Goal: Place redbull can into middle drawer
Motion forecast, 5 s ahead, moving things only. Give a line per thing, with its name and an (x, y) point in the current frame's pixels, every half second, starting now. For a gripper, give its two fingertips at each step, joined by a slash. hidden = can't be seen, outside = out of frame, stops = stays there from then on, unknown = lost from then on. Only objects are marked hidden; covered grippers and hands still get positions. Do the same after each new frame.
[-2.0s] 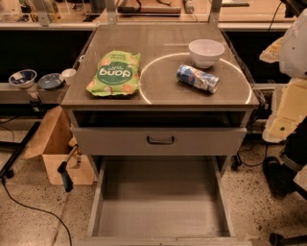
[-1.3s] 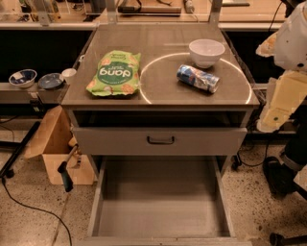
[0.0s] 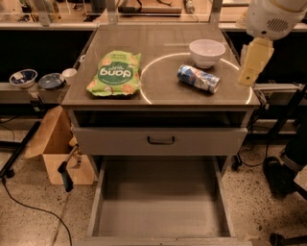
robot gripper: (243, 87)/(237, 25) (229, 85)/(225, 28) (229, 86)/(226, 29) (226, 84)/(228, 29) (220, 79)/(222, 27) (216, 76)/(215, 24) (215, 76)/(210, 24) (208, 83)/(203, 32) (203, 90)/(199, 42) (201, 95)/(198, 50) (202, 100)/(200, 57)

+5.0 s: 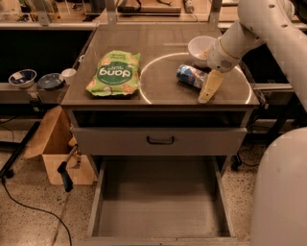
redbull can: (198, 79) (198, 79) (194, 81) (191, 81) (190, 79) (189, 76) (188, 67) (189, 51) (190, 43) (196, 50) (201, 57)
white bowl: (206, 51) (205, 51) (197, 56) (201, 59) (200, 61) (198, 60) (194, 58) (193, 62) stops
robot gripper: (202, 100)/(200, 57) (201, 100)/(198, 59) (200, 98)/(195, 71) (198, 92)/(196, 74) (197, 91)/(196, 73) (197, 88)/(195, 70) (195, 80)/(194, 61) (197, 64)/(196, 44) (198, 58)/(197, 37) (204, 65)/(204, 43) (210, 72)/(210, 50)

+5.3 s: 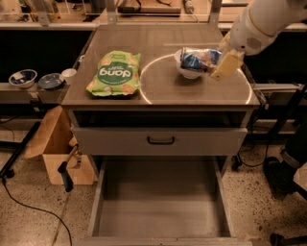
redbull can: (205, 61) (203, 75) (200, 93) (197, 107) (194, 109) (194, 126) (193, 141) (193, 156) (192, 167) (189, 176) (188, 182)
robot gripper: (214, 77)/(214, 54) (212, 91)/(212, 68) (208, 110)/(208, 86) (204, 124)/(206, 100) (201, 126)/(203, 102) (200, 142)/(202, 120) (200, 157)/(202, 136) (199, 171)/(201, 151) (198, 183)/(200, 163) (196, 191)/(198, 172) (195, 197)/(197, 179)

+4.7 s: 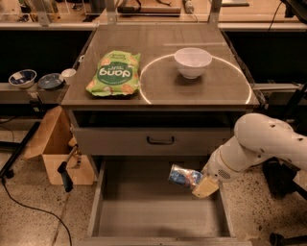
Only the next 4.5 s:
redbull can: (189, 179) (187, 183) (186, 188) (186, 194) (186, 203) (186, 210) (187, 214) (187, 215) (188, 215) (191, 222)
robot gripper: (195, 194)/(198, 175) (194, 199)/(197, 180) (193, 203)/(195, 185) (193, 209)/(195, 191) (193, 217)/(195, 200) (193, 224)/(195, 207) (193, 228)/(196, 211) (194, 229)/(196, 212) (194, 229)/(196, 212) (192, 235)/(198, 206)

